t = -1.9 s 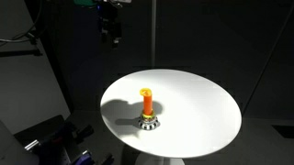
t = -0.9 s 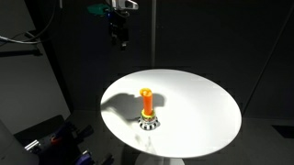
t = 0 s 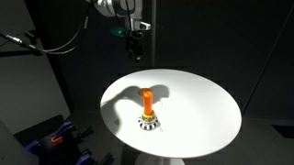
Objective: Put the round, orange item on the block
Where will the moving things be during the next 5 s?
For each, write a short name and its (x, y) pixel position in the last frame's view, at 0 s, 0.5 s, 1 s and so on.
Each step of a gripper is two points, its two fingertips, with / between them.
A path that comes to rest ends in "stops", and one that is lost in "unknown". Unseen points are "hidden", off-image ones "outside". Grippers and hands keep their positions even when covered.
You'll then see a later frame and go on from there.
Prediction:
gripper: (137, 63)/(131, 59) (141, 72)/(136, 67) (141, 72)/(135, 67) (144, 76)/(139, 72) (148, 85)/(143, 80) (150, 90)/(145, 85) (152, 95)/(147, 90) (153, 98)/(147, 92) (150, 100)/(145, 95) stops

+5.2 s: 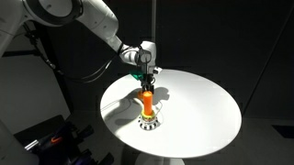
orange ring: (144, 95) (144, 95) (145, 96) (147, 93) (148, 88) (149, 84) (150, 79) (150, 77) (149, 81) (149, 85) (148, 89)
gripper: (149, 99)/(144, 94) (150, 100)/(145, 95) (149, 101)/(146, 98) (149, 97)/(148, 96) (153, 89)/(152, 88) (153, 84)/(152, 83) (153, 81)/(152, 80) (153, 81)/(152, 80) (153, 86)/(151, 84) (152, 91)/(151, 89) (149, 94)/(148, 93)

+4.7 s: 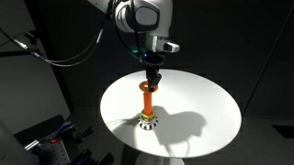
orange ring: (148, 87) (148, 89) (149, 90) (148, 91) (147, 92) (148, 93) stops
gripper: (151, 92)/(150, 90) (150, 95)/(149, 93) (152, 97)/(151, 95) (150, 98)/(149, 96) (151, 99)/(149, 95) (152, 99)/(148, 93) (153, 98)/(148, 89) (155, 94)/(150, 84) (151, 96)/(147, 86) (149, 97)/(145, 87) (149, 98)/(144, 88)

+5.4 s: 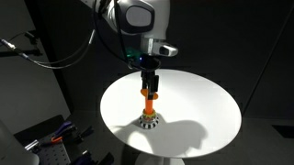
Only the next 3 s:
orange ring: (149, 94) (149, 94) (149, 95) (148, 97) (149, 110) stops
gripper: (149, 100)/(144, 90) (150, 102)/(145, 92) (151, 103)/(145, 93) (150, 106)/(145, 95) (149, 108)/(144, 98) (150, 108)/(144, 97) (151, 102)/(143, 92)

